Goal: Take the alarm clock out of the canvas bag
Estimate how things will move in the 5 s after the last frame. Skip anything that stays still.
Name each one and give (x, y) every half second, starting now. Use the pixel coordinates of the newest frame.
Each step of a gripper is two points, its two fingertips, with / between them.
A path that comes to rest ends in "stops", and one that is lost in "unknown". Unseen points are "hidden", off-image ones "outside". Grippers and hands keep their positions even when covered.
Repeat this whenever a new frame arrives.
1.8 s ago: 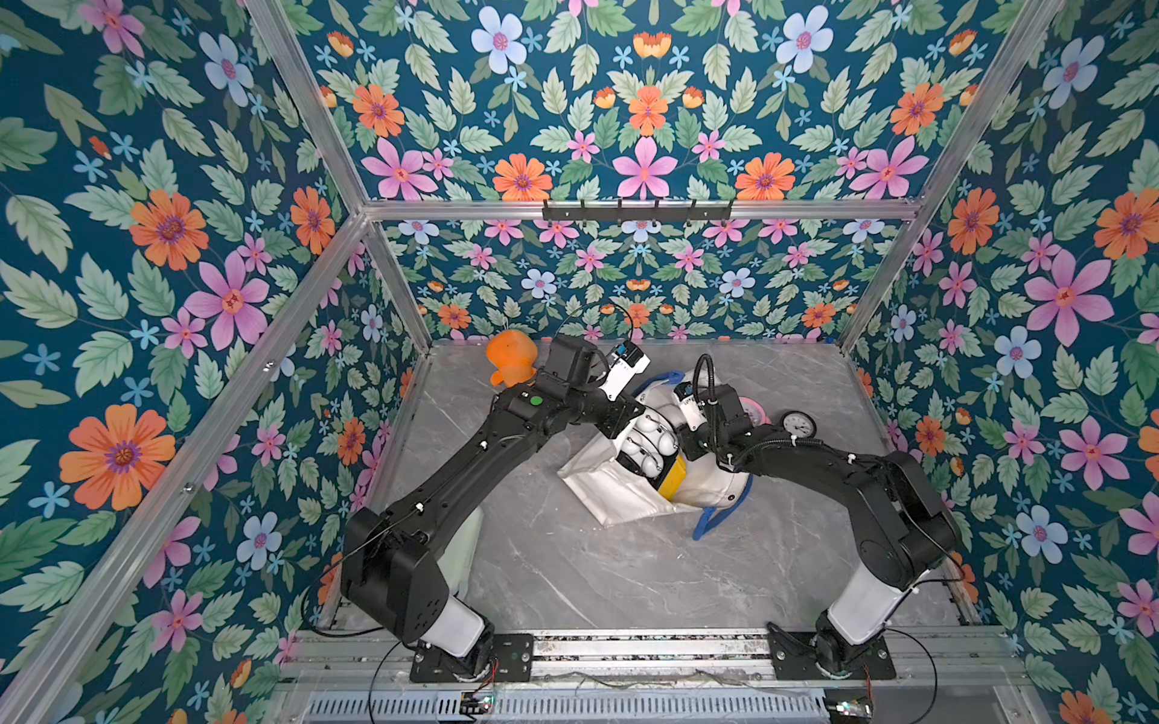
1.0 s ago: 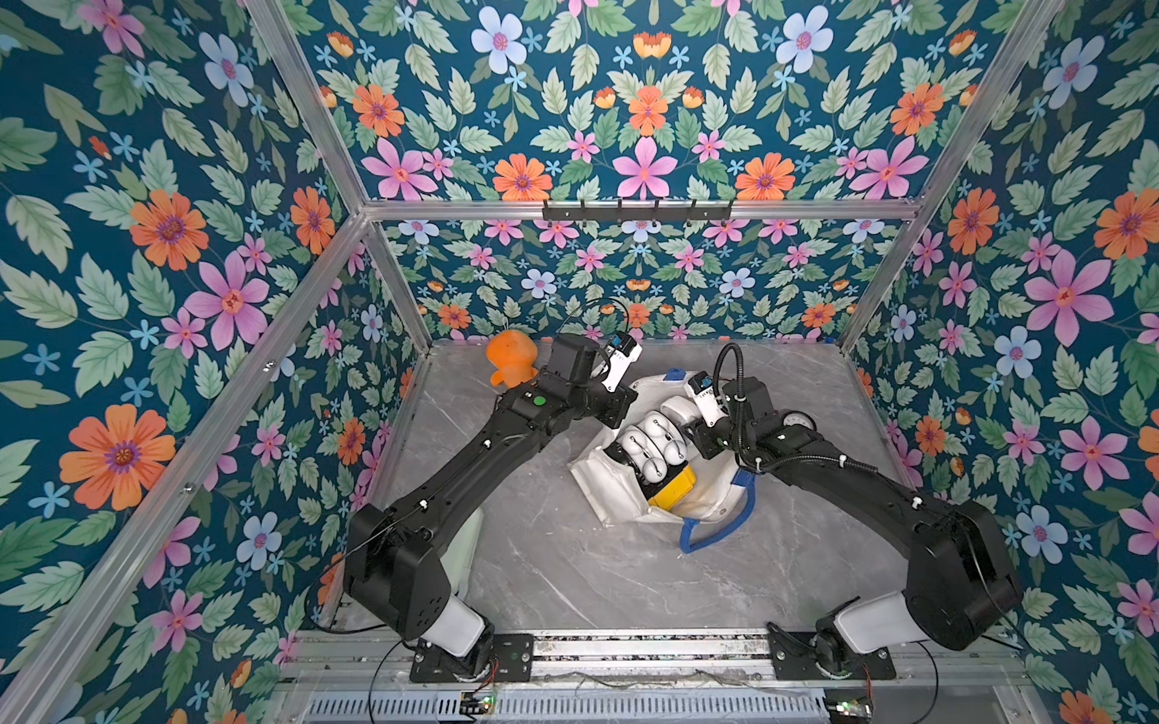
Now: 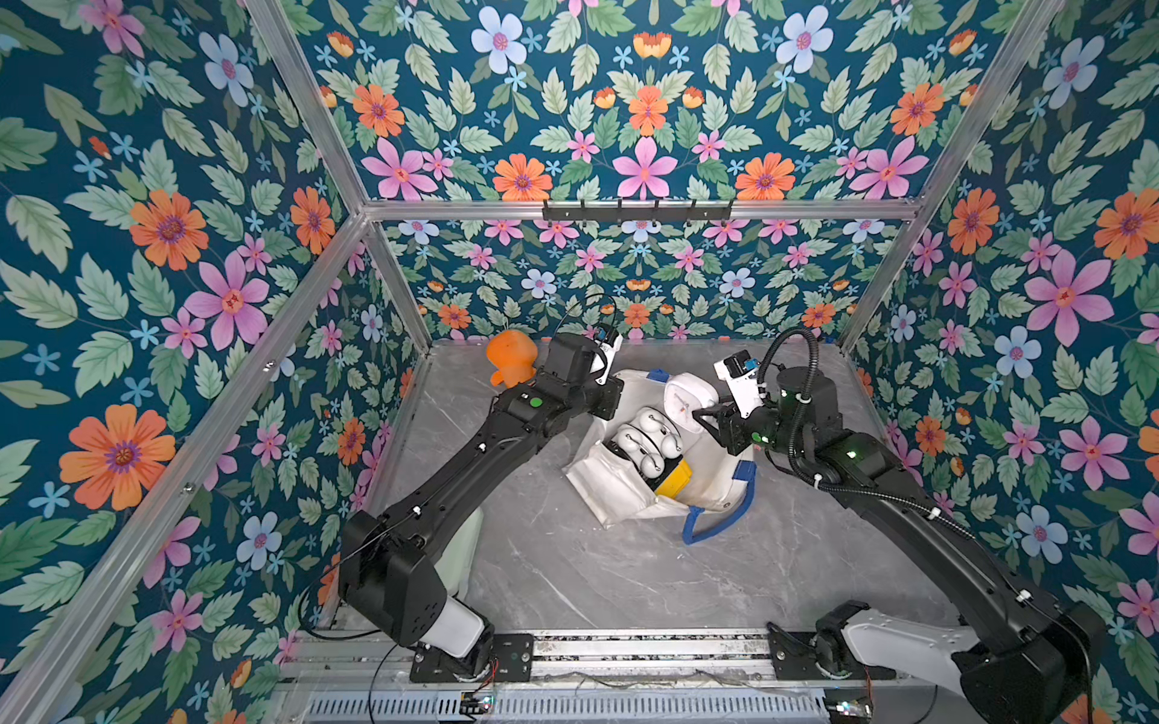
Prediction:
white canvas bag with blue handles: (657, 449) (643, 445) (633, 442) stops
white square alarm clock: (692, 402) (733, 381) (768, 396) (774, 441) (767, 468) (766, 473) (764, 474) (762, 471) (766, 472) stops
white twin-bell alarm clock: (656, 433) (639, 424) (629, 419) stops
white twin-bell alarm clock: (639, 451) (622, 442) (612, 437) stops
yellow and black alarm clock: (665, 472) (648, 466) (637, 462) stops
robot's left gripper: (613, 382)/(613, 382) (596, 375)/(596, 375) (584, 374)/(584, 374) (585, 374)/(585, 374) (588, 375)/(588, 375) stops
robot's right gripper: (694, 413)/(707, 404) (731, 387)/(742, 383) (779, 395)/(787, 401) (777, 447)/(785, 457) (776, 468)/(781, 481) (774, 471)/(779, 484) (772, 472)/(776, 486) (772, 470)/(775, 482) (776, 469)/(779, 485) (786, 468)/(791, 488) (800, 422)/(811, 440)

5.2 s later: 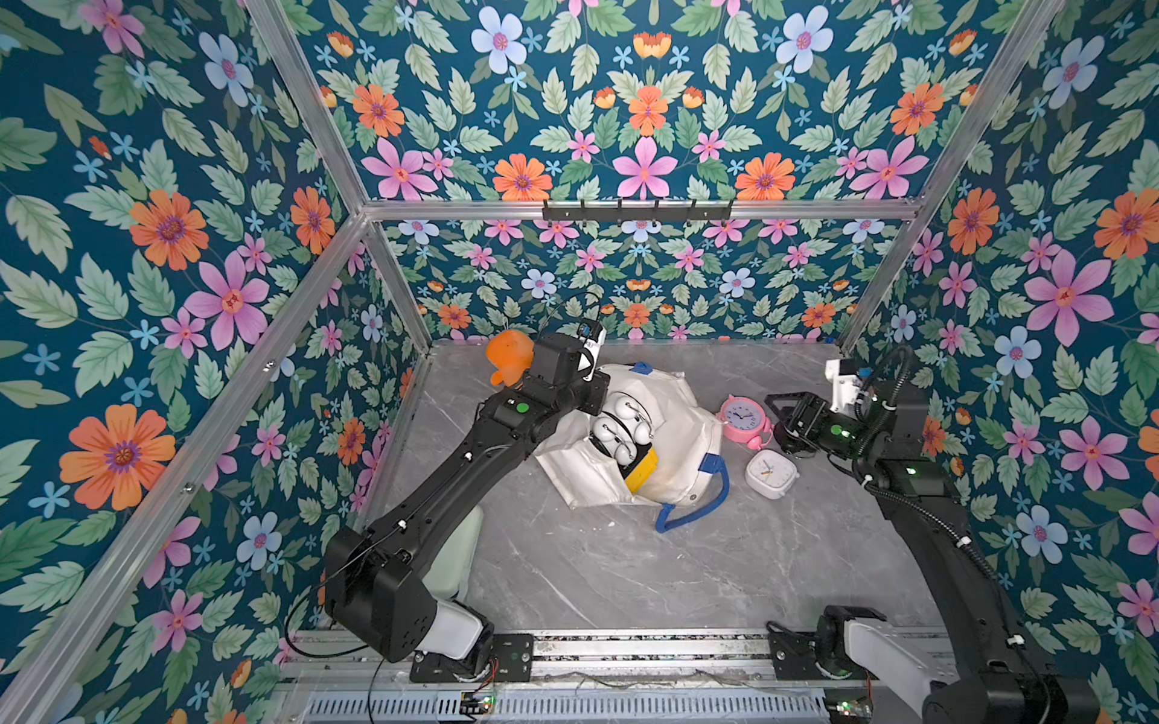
white twin-bell alarm clock: (628, 418) (632, 420) (634, 422) (633, 421) (632, 420) (639, 419) (652, 417) (662, 417) (673, 418) (710, 415) (744, 418)
robot's right gripper: (768, 398)/(782, 409) (668, 410)/(687, 404) (645, 426)/(665, 420) (640, 427)/(659, 421) (641, 425)/(653, 422) (645, 426)/(650, 425) (657, 421)/(658, 421) (669, 420)/(670, 420) (694, 423)/(695, 422) (737, 412)/(738, 412) (774, 409)/(776, 409)

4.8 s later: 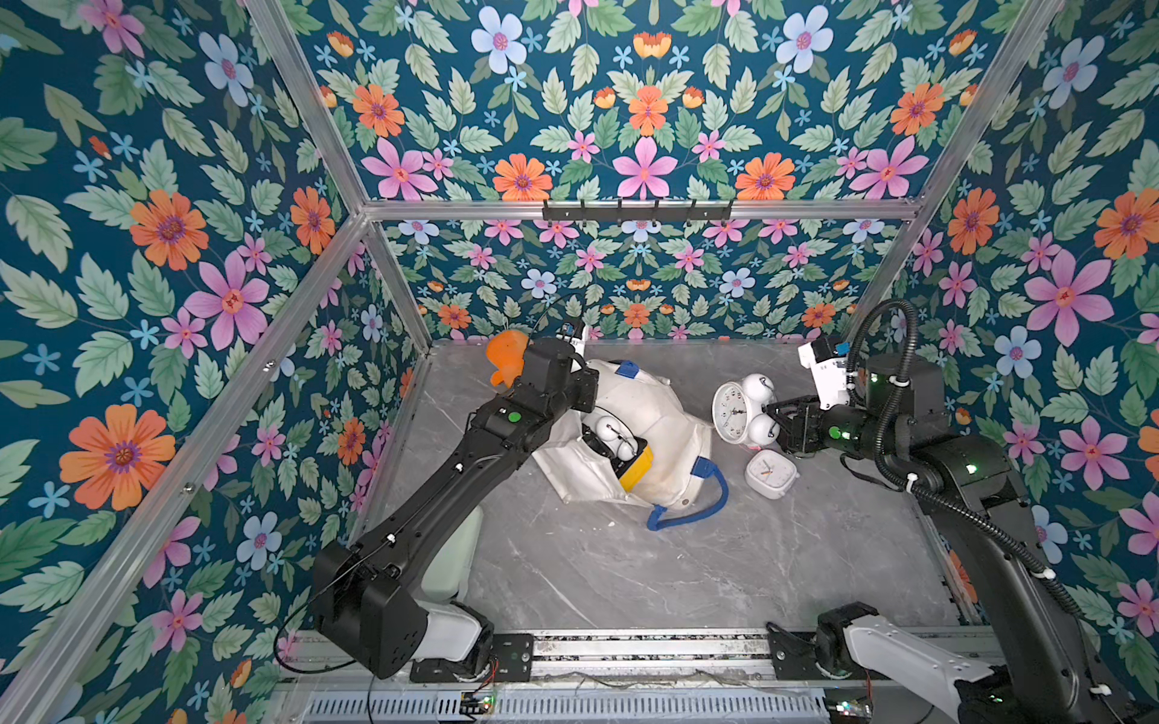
white canvas bag with blue handles: (625, 440) (614, 438) (606, 441) (599, 444) stops
white twin-bell alarm clock: (744, 411) (744, 429) (728, 442) (711, 450) (701, 455) (702, 456) (700, 456) (702, 460) stops
white twin-bell alarm clock: (612, 436) (601, 434) (594, 436) stops
yellow and black alarm clock: (628, 463) (616, 460) (608, 461) (597, 465) stops
robot's left gripper: (584, 369)/(584, 369) (571, 369)/(571, 369) (564, 371)/(564, 371) (556, 371)/(556, 371) (557, 372)/(557, 372) (560, 371)/(560, 371) (562, 371)/(562, 371) (564, 371)/(564, 371) stops
robot's right gripper: (767, 407)/(768, 407) (764, 419)/(765, 419) (743, 430)/(744, 430) (715, 433)/(715, 433) (709, 440)/(710, 440) (719, 441)/(720, 441) (729, 446)/(730, 446) (738, 457)/(739, 457) (744, 462)/(745, 463) (753, 463)/(754, 464) (749, 453)/(763, 458)

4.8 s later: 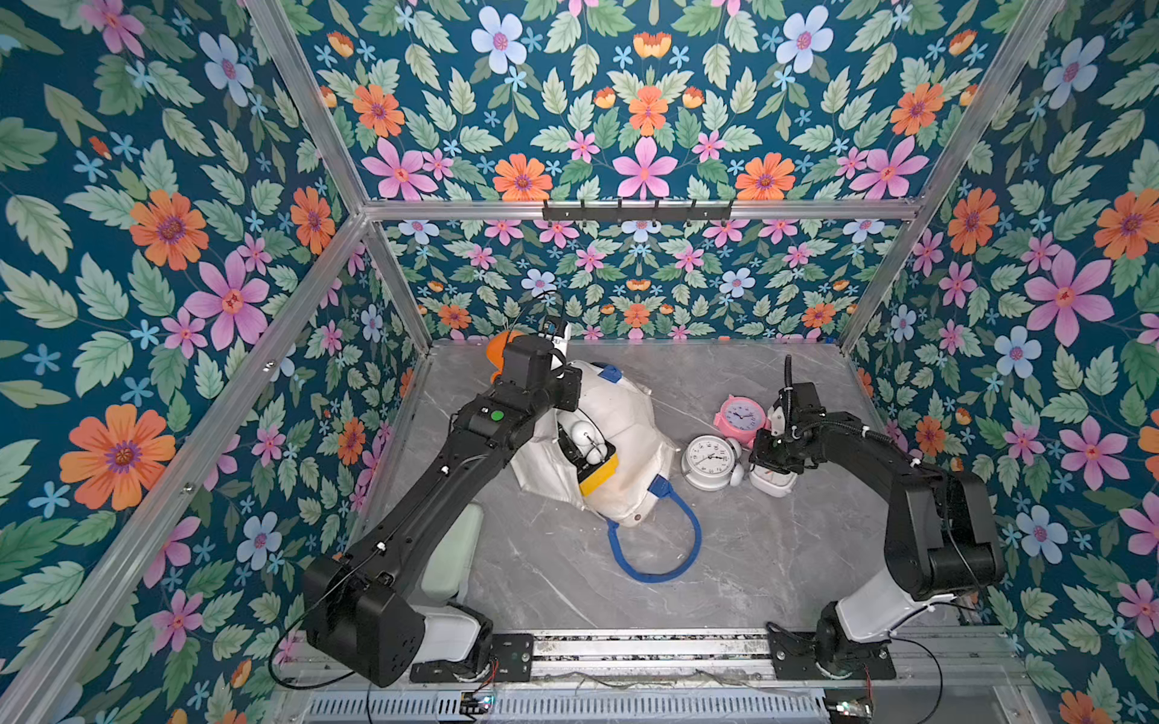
white twin-bell alarm clock: (585, 440) (590, 439) (594, 437) (596, 436) (596, 436) (596, 434) (596, 432) (599, 430) (608, 427) (630, 426) (653, 426)
robot's right gripper: (751, 460)/(760, 463) (752, 422)/(768, 427) (693, 412)/(706, 410) (630, 447)/(640, 439) (614, 453)/(624, 446) (607, 451)/(618, 444) (604, 453)/(610, 449) (610, 446)/(611, 446) (624, 436)/(625, 436) (640, 427)/(640, 426) (670, 415)/(671, 414)

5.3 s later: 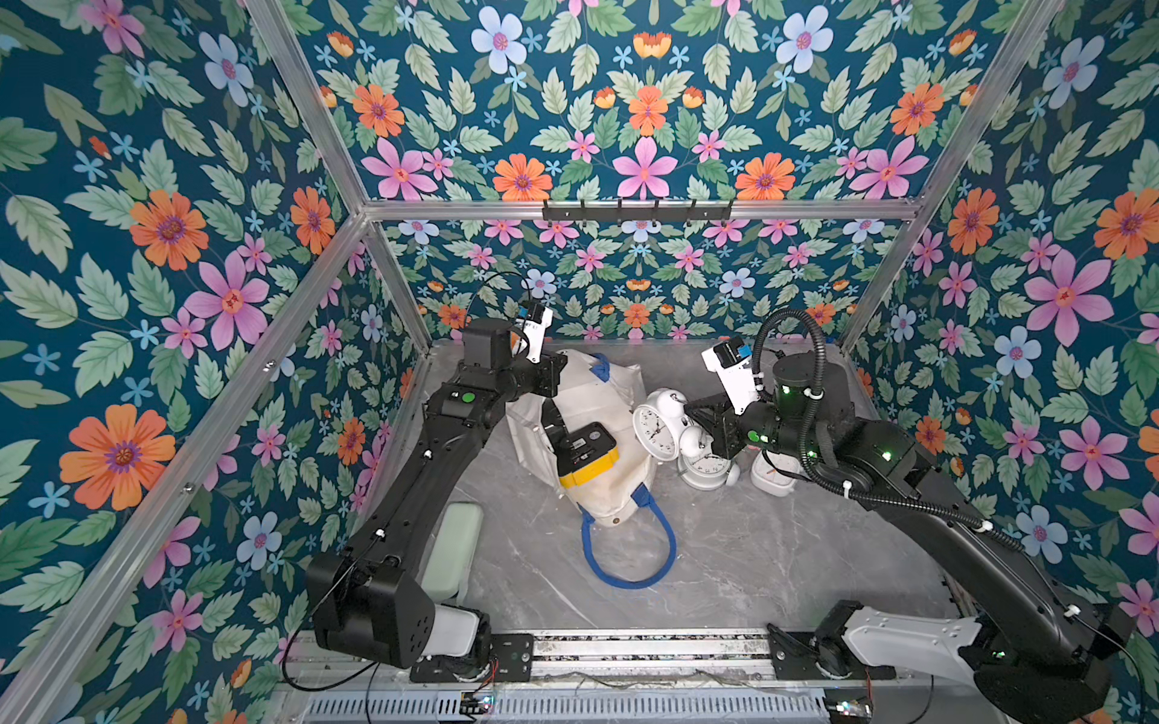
white twin-bell alarm clock: (665, 425) (675, 424) (675, 436) (675, 443) (682, 456) (683, 445) (684, 428) (689, 419) (686, 415) (670, 410) (659, 411)
robot's left gripper: (566, 358)/(566, 358) (559, 366)/(559, 366) (558, 367)/(558, 367) (558, 365)/(558, 365) (547, 364)/(547, 364) stops
robot's right gripper: (686, 407)/(686, 406) (699, 394)/(700, 394) (691, 405)/(692, 405) (688, 412)/(689, 412) (696, 425)/(697, 425) (689, 410)/(689, 410) (694, 392)/(694, 392) (699, 385)/(700, 385) (692, 386)/(693, 386) (673, 378)/(674, 378) (660, 379)/(661, 379)

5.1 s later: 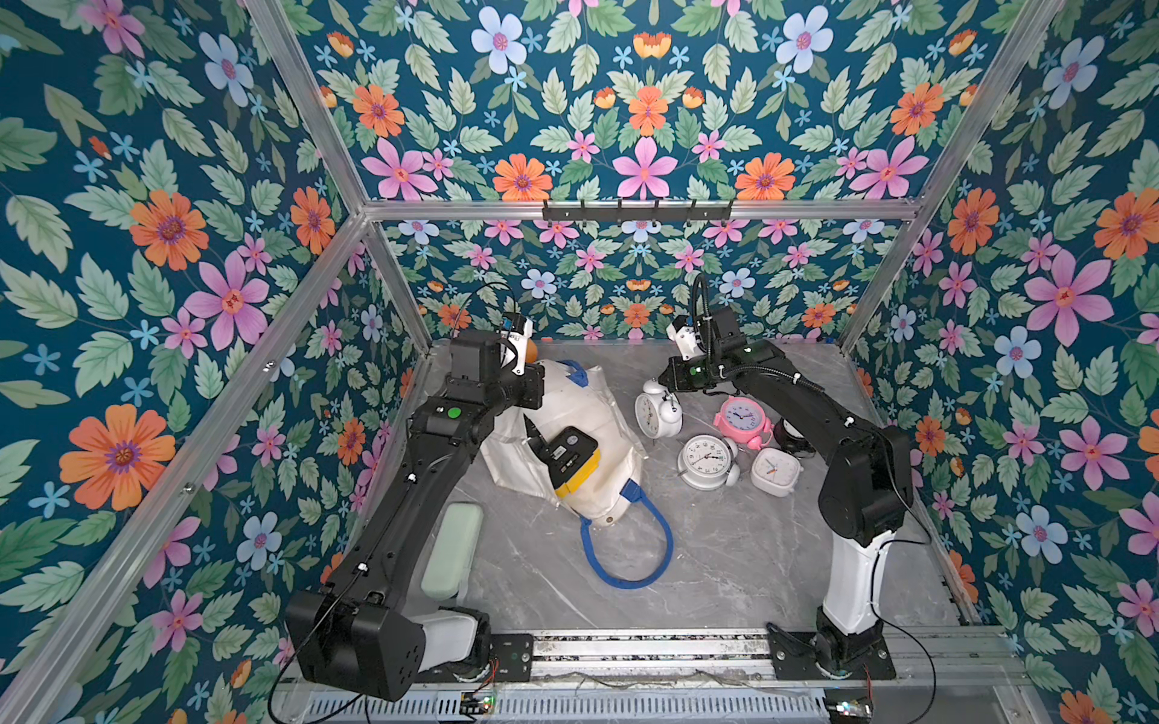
robot's right gripper: (661, 379)/(662, 379) (677, 378)/(677, 378) (689, 386)/(690, 386) (691, 391)/(692, 391) (691, 385)/(691, 385) (698, 388)/(699, 388) (700, 386)/(706, 387) (704, 355)/(711, 356) (631, 430)/(638, 422) (589, 480)/(594, 464) (583, 488)/(588, 466)

